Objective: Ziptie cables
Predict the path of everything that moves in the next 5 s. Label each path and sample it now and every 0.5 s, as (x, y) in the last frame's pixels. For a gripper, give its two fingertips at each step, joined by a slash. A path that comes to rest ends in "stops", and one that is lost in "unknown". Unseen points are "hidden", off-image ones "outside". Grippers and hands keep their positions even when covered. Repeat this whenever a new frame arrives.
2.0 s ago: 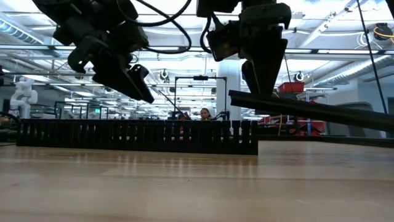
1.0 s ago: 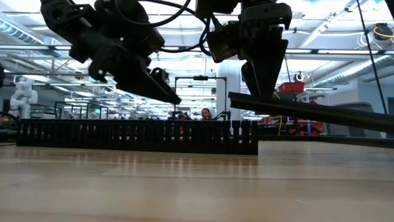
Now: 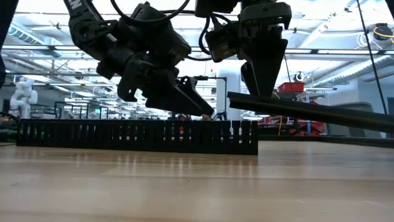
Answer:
robot's left gripper: (212, 113)/(200, 114) (215, 117)/(206, 116) (224, 121)/(217, 120) (200, 119)/(193, 116) (199, 117)/(189, 114) (194, 120)/(185, 117) (186, 113)/(169, 101) (178, 109)/(157, 86) (188, 105)/(168, 90) (198, 104)/(176, 103) (212, 123)/(199, 127)

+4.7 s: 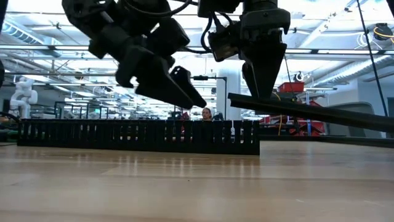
black slotted cable duct: (139, 136) (139, 136) (138, 135) (119, 134) stops
long black duct cover: (314, 113) (314, 113) (315, 112) (311, 118) (310, 120) (308, 128) (308, 130) stops
robot's left gripper: (205, 106)/(191, 107) (217, 131)/(206, 137) (219, 132)/(216, 139) (198, 147)/(192, 155) (175, 150)/(166, 155) (170, 148)/(160, 153) (172, 145)/(164, 151) (175, 142)/(169, 149) (200, 119)/(200, 126) (209, 125)/(213, 131) (211, 130)/(220, 132)
robot's right gripper: (265, 102)/(264, 108) (264, 102)/(264, 108) (266, 101)/(265, 107) (254, 108)/(254, 110) (252, 108)/(248, 111) (251, 117)/(245, 119) (252, 120)/(246, 122) stops

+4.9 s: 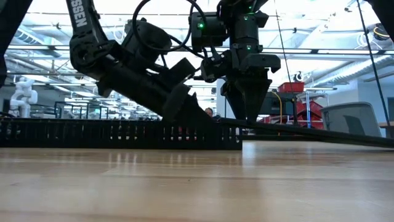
robot's left gripper: (212, 129)/(220, 131) (212, 128)/(221, 130) (216, 128)/(222, 125) (215, 131)/(221, 127) (215, 130)/(220, 128) (216, 130)/(219, 129) (217, 128)/(221, 127) (217, 123)/(219, 121) (217, 123)/(219, 121) (215, 126)/(216, 124) (211, 111)/(209, 106)

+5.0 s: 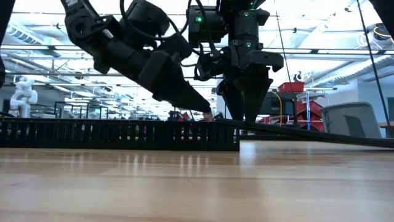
robot's left gripper: (211, 111)/(209, 106) (211, 113)/(213, 105) (211, 109)/(213, 108) (219, 106)/(219, 106) (222, 110)/(222, 110) (221, 127)/(221, 127) (217, 121)/(217, 121) (215, 121)/(215, 120) (207, 120)/(207, 116) (202, 124)/(201, 118) (203, 129)/(201, 123)

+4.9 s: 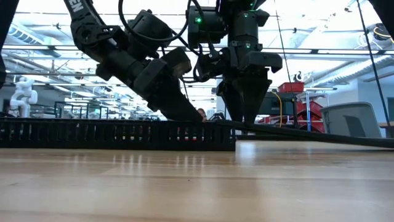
robot's left gripper: (203, 127)/(201, 120) (204, 133)/(202, 129) (205, 132)/(206, 130) (206, 134)/(206, 132) (208, 134)/(209, 132) (209, 132)/(210, 130) (208, 134)/(209, 130) (203, 126)/(199, 117) (199, 114)/(201, 99) (210, 100)/(211, 99) (210, 110)/(210, 110)
robot's right gripper: (246, 127)/(238, 129) (246, 127)/(238, 129) (245, 127)/(237, 129) (245, 127)/(238, 129) (238, 127)/(231, 128) stops

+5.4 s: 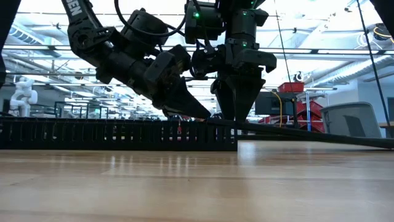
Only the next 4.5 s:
robot's left gripper: (209, 117)/(209, 117) (209, 135)/(209, 135) (210, 132)/(210, 132) (213, 128)/(213, 128) (212, 114)/(212, 114) (210, 106)/(210, 106) (183, 118)/(183, 118) (185, 117)/(183, 109) (183, 115)/(183, 105) (185, 115)/(186, 105)
robot's right gripper: (237, 127)/(230, 128) (239, 127)/(231, 128) (240, 132)/(233, 133) (242, 136)/(234, 137) (239, 140)/(231, 140) (239, 140)/(232, 140) (236, 138)/(228, 138) stops

